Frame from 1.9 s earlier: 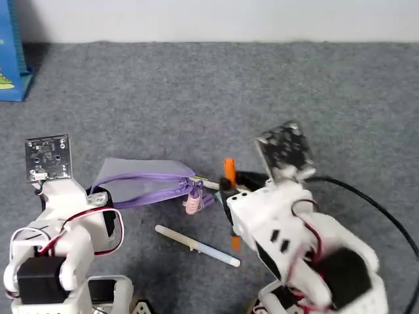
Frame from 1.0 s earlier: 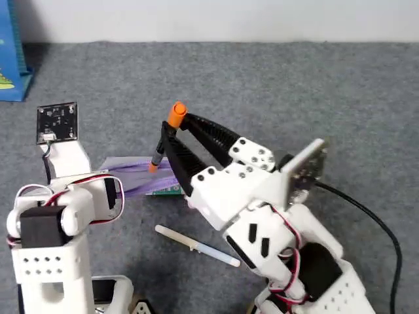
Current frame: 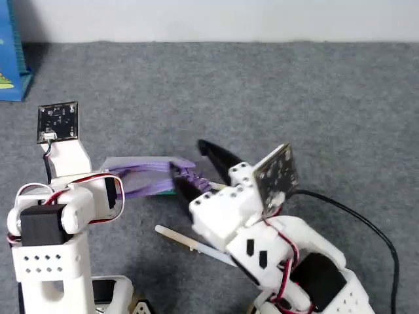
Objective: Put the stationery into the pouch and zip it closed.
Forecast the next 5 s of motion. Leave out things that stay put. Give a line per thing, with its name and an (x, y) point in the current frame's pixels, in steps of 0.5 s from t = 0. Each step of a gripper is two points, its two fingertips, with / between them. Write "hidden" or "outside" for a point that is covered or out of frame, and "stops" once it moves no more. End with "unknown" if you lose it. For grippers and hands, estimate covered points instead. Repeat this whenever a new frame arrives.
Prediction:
purple mesh zipper pouch: (147, 177) (141, 177) (136, 177) stops
mint green eraser: hidden hidden (229, 206) (227, 205) hidden hidden (217, 206) (209, 200) (168, 196) (139, 182) (132, 171)
left gripper: (101, 190)/(105, 187) (96, 190)/(100, 187) (91, 190)/(95, 186) stops
right gripper: (172, 164)/(199, 141) (195, 184)/(220, 166) (219, 205)/(241, 192) (215, 203)/(232, 193) (211, 207)/(223, 198) (210, 205)/(222, 197) (209, 203)/(221, 196) (195, 200)/(210, 190) (151, 198)/(167, 181) (127, 186)/(141, 168) (121, 175)/(134, 158)

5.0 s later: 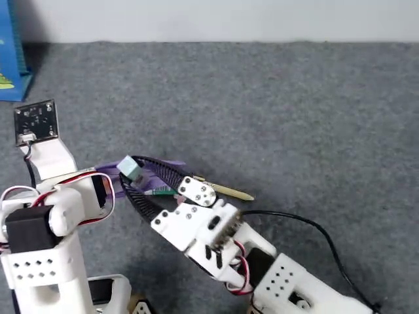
mint green eraser: (132, 171) (130, 176) (128, 181) (127, 181) stops
yellow patterned pen: (215, 186) (215, 186) (215, 186) (215, 186) (215, 186) (219, 184) (237, 180) (251, 193) (257, 198) (248, 199) (227, 192)
right gripper: (121, 175)/(134, 158) (148, 172)/(168, 153) (175, 169)/(201, 148) (189, 176)/(208, 160) (202, 183)/(215, 172) (217, 187)/(224, 181) (233, 182)/(241, 177) (244, 191)/(252, 184) (232, 189)/(248, 177) (229, 183)/(240, 176) (211, 173)/(222, 167)

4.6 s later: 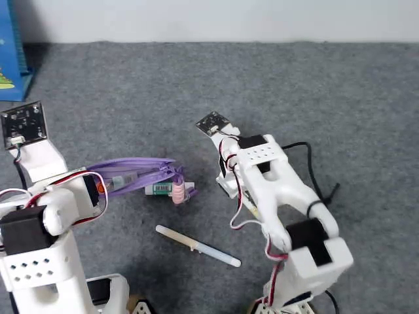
yellow patterned pen: (246, 199) (222, 191) (198, 182) (174, 174) (147, 147) (141, 153) (168, 177) (170, 175) (157, 165) (169, 172) (170, 178)
right gripper: (229, 181)/(238, 176) (206, 171)/(218, 165) (183, 162)/(198, 155) (160, 152)/(178, 144) (136, 133)/(153, 123) (130, 150)/(143, 137) (155, 185)/(181, 151) (138, 169)/(166, 138) (100, 131)/(128, 104) (132, 120)/(165, 98) (161, 133)/(194, 114)

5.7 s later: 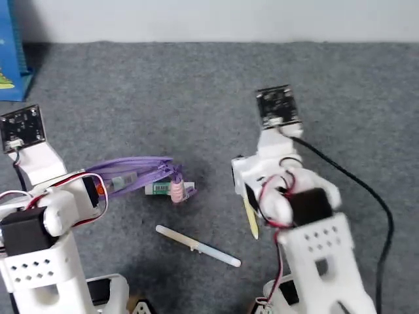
purple mesh zipper pouch: (130, 175) (130, 175) (130, 175) (130, 175) (130, 175) (130, 175) (130, 175) (130, 174) (125, 174) (115, 173) (98, 176)
orange and gray marker: (104, 188) (104, 188) (104, 188) (104, 188) (104, 188) (104, 188) (104, 188) (104, 188) (101, 188) (92, 190) (88, 190)
mint green eraser: (124, 181) (124, 181) (124, 181) (124, 181) (124, 181) (124, 181) (124, 181) (124, 181) (120, 181) (109, 182) (103, 183)
yellow patterned pen: (246, 198) (246, 198) (246, 198) (252, 202) (249, 198) (204, 185) (161, 152) (139, 152) (125, 173) (107, 184) (85, 192)
left gripper: (86, 192)/(90, 188) (86, 192)/(90, 188) (86, 192)/(90, 188) (86, 192)/(90, 188) (86, 192)/(90, 188) (86, 192)/(90, 188) (86, 192)/(90, 188) (86, 192)/(90, 188) (82, 192)/(86, 188) (73, 192)/(77, 188) (58, 196)/(61, 192)
right gripper: (235, 171)/(268, 161) (232, 174)/(258, 165) (232, 175)/(249, 169) (239, 175)/(251, 171) (235, 171)/(247, 167) (191, 167)/(206, 157) (152, 139)/(170, 128) (132, 146)/(149, 129) (146, 173)/(166, 151) (178, 199)/(202, 178) (177, 229)/(199, 211)

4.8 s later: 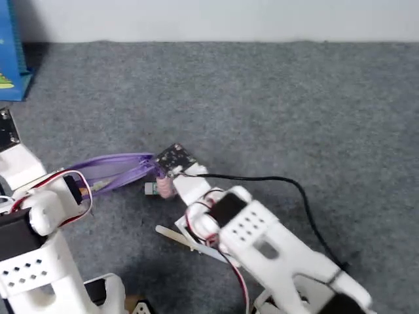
purple mesh zipper pouch: (110, 173) (80, 182) (67, 184) (72, 184) (86, 183) (97, 177) stops
yellow patterned pen: (100, 186) (64, 201) hidden hidden (79, 194) (86, 188) stops
cream and blue pastel pen: (198, 246) (198, 246) (198, 246) hidden (210, 232) (182, 202) (133, 177) (100, 148) (98, 156) (98, 179) (97, 181)
left gripper: (69, 192)/(73, 188) (41, 202)/(44, 198) (31, 207)/(33, 202) (37, 206)/(39, 201) (51, 204)/(54, 199) (62, 200)/(65, 195) stops
right gripper: (180, 222)/(203, 203) (173, 239)/(192, 222) (172, 239)/(186, 227) (176, 232)/(183, 225) (189, 217)/(198, 210) (166, 193)/(178, 181) (117, 170)/(132, 156) (84, 145)/(100, 130) (79, 156)/(90, 141) (90, 171)/(115, 137) (140, 162)/(173, 132)

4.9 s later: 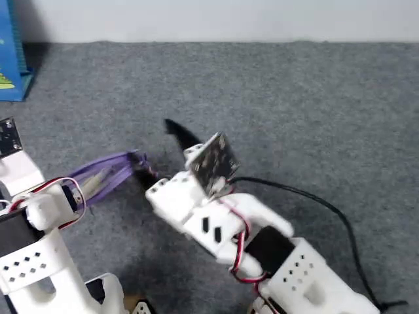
purple mesh zipper pouch: (100, 177) (100, 177) (100, 177) (100, 177) (90, 180) (80, 184) (80, 184) (80, 184) (87, 182) (119, 178) (138, 175)
yellow patterned pen: (88, 188) (88, 188) (88, 188) (88, 188) (77, 193) (67, 199) (67, 199) (67, 199) (73, 196) (101, 191) (118, 188)
cream and blue pastel pen: (97, 181) (97, 181) (97, 181) (97, 181) (88, 185) (80, 189) (80, 189) (80, 189) (86, 187) (115, 184) (133, 182)
green and white glue stick: hidden (170, 188) (169, 186) (168, 185) (167, 183) (166, 184) (165, 187) (183, 188) (222, 192) (231, 204) hidden
left gripper: (64, 199)/(67, 194) (64, 199)/(67, 194) (64, 199)/(67, 194) (64, 199)/(67, 194) (54, 201)/(57, 197) (43, 204)/(46, 200) (43, 204)/(46, 200) (43, 204)/(46, 200) (50, 202)/(52, 197) (77, 195)/(81, 191) (94, 190)/(98, 186)
right gripper: (130, 154)/(166, 120) (177, 197)/(202, 177) (179, 195)/(198, 176) (180, 193)/(195, 175) (177, 194)/(191, 175) (167, 196)/(181, 176) (165, 196)/(176, 182) (182, 195)/(191, 185) (221, 199)/(231, 189) (230, 197)/(246, 184) (230, 199)/(251, 184)

